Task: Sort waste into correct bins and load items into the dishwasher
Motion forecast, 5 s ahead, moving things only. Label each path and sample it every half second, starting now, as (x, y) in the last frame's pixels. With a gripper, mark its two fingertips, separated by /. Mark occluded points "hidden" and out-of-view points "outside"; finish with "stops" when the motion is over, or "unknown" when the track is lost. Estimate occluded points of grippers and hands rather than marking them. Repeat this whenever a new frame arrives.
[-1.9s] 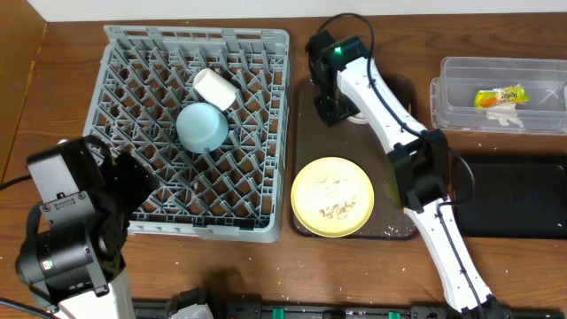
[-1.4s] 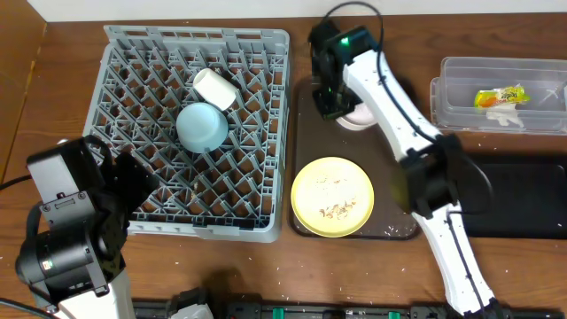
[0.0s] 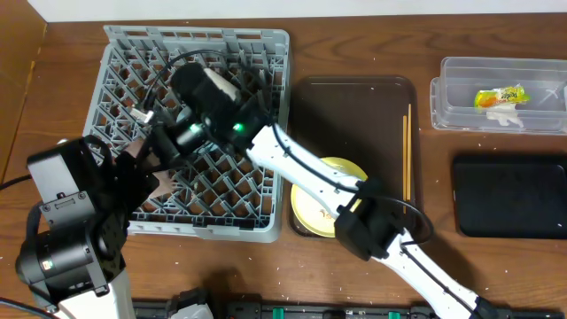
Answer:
pale pink bowl: (149, 167) (147, 173) (158, 175) (179, 175) (184, 175) (183, 175) hidden (192, 171) stops
right gripper: (140, 159)/(145, 165) (136, 163)/(141, 168) (145, 164)/(150, 170) (171, 155)/(177, 160) (173, 168)/(179, 172) (171, 184)/(177, 188) (178, 184)/(185, 187) (185, 170)/(194, 175) stops

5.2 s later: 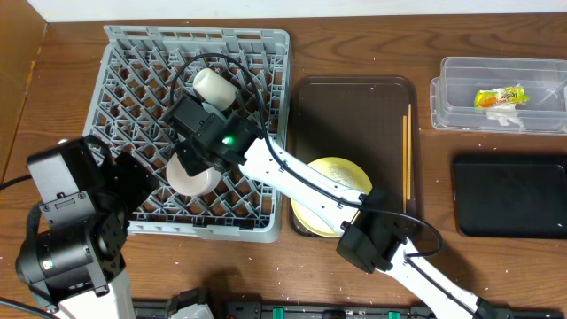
right gripper: (188, 165)/(197, 169) (186, 171)/(195, 175) (193, 161)/(203, 164) (188, 138)/(201, 143) (183, 167)/(195, 172) (175, 188)/(185, 194) (176, 169)/(187, 175) (234, 107)/(250, 112) (327, 128)/(356, 116) (345, 158)/(360, 151) (348, 164)/(355, 159)

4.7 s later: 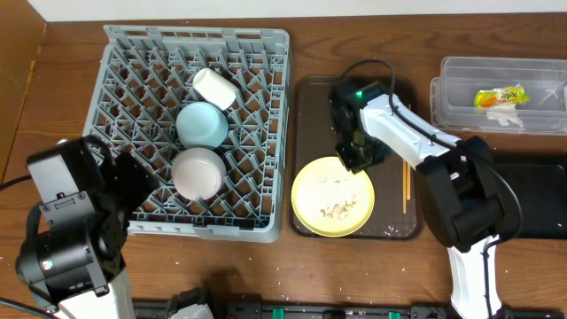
yellow plate: (332, 197) (341, 183) (351, 170) (354, 165) (354, 165) (355, 166) (359, 163) (369, 155) (412, 147) (459, 141) (492, 148)
rice and food scraps: (334, 195) (343, 183) (351, 171) (354, 167) (354, 167) (356, 167) (361, 165) (371, 158) (415, 152) (463, 146) (497, 158)
right gripper: (353, 170)/(361, 165) (344, 160)/(351, 156) (336, 150)/(342, 146) (310, 177)/(330, 168) (312, 182)/(330, 174) (313, 190)/(328, 180) (319, 184)/(327, 176) (328, 170)/(332, 166) (367, 147)/(369, 143) (422, 124)/(426, 120) (473, 116)/(478, 113)

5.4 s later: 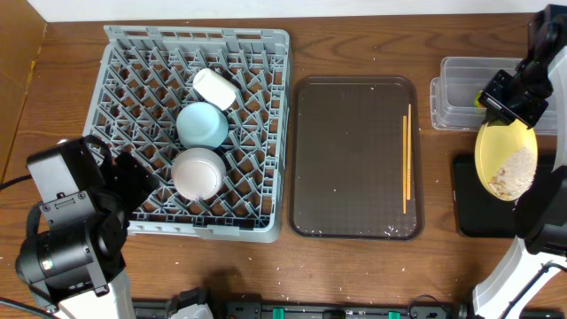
yellow plate: (506, 159) (498, 160) (503, 162) (505, 158) (500, 166) (513, 159) (511, 154) (508, 140) (476, 115) (332, 43) (256, 77)
rice and food scraps: (514, 174) (506, 175) (509, 186) (513, 188) (507, 191) stops
right gripper: (496, 122)/(501, 121) (491, 123)/(496, 123) (493, 124)/(497, 126) (505, 122)/(508, 125) (511, 132)/(513, 135) (530, 127)/(532, 130) (529, 122)/(531, 126) (521, 112)/(523, 116) (484, 95)/(486, 98) (331, 44)/(332, 49) (246, 76)/(247, 80)

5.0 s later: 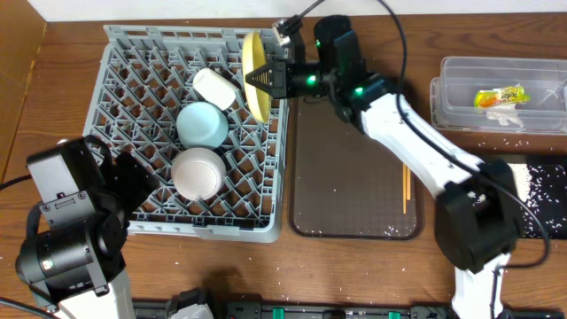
yellow plate: (256, 77) (263, 87) stops
wooden chopstick: (405, 165) (405, 165) (405, 165) (405, 165) (405, 165) (405, 165) (405, 165) (399, 160) (385, 147) (372, 134) (325, 134)
right gripper: (246, 76)/(247, 80) (240, 75)/(243, 81) (347, 112)/(355, 129) (395, 163)/(408, 185) (394, 162)/(410, 168) (398, 157)/(411, 157) (401, 153)/(408, 153) (397, 147)/(401, 147) (383, 137)/(388, 137) (370, 126)/(374, 126) (323, 128)/(327, 128)

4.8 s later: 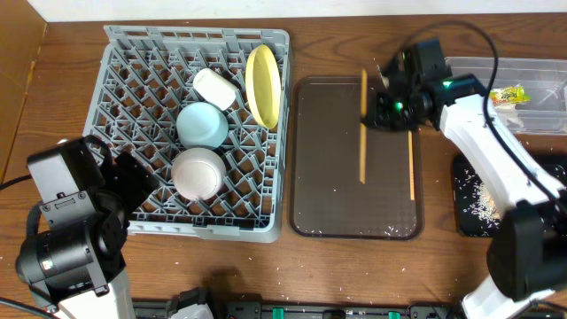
wooden chopstick: (363, 126) (268, 147) (263, 149) (269, 158) (274, 164) stops
wooden chopstick: (411, 152) (411, 152) (411, 152) (411, 152) (411, 152) (411, 152) (410, 152) (397, 151) (367, 134) (268, 146) (269, 159)
right gripper: (361, 120)/(366, 120) (265, 140)/(269, 140) (262, 144)/(266, 144) (260, 147)/(272, 148) (299, 129)/(315, 131) (361, 135)/(391, 139) (393, 153)/(419, 155) (395, 152)/(400, 152) (365, 137)/(369, 137) (267, 152)/(271, 152) (267, 158)/(273, 158)

